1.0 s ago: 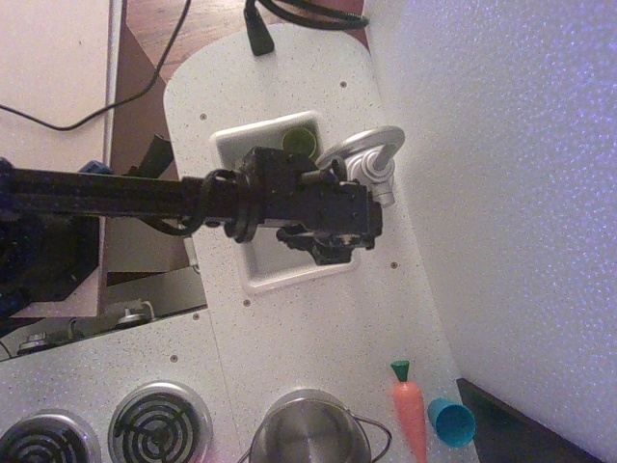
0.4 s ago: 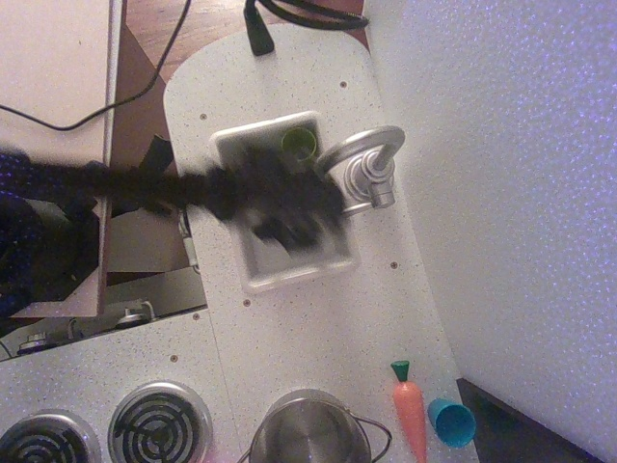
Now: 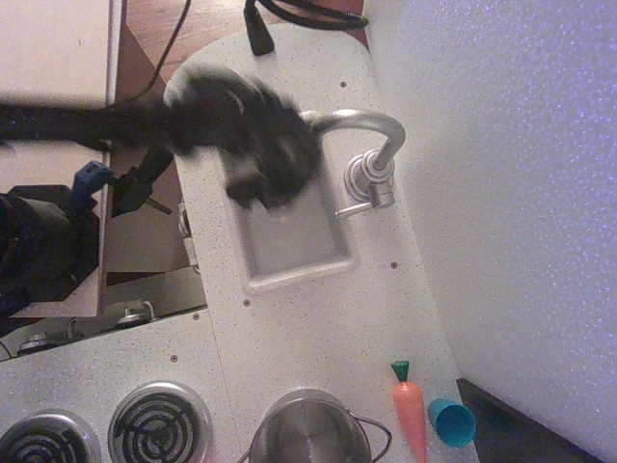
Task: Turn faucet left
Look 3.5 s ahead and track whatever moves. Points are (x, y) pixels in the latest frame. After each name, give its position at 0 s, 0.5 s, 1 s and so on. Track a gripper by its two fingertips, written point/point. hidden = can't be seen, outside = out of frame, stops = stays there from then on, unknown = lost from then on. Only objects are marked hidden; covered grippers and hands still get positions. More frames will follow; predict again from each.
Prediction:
silver faucet: (364, 152) (364, 152) (364, 152) (364, 152) (368, 149) (373, 145) (376, 140) (379, 136)
black robot gripper: (228, 190)/(235, 164) (219, 180)/(227, 155) (224, 202)/(231, 177) (248, 223)/(253, 197) (256, 214)/(259, 191) (260, 198)/(262, 178) (249, 195)/(249, 174) (237, 195)/(235, 172)

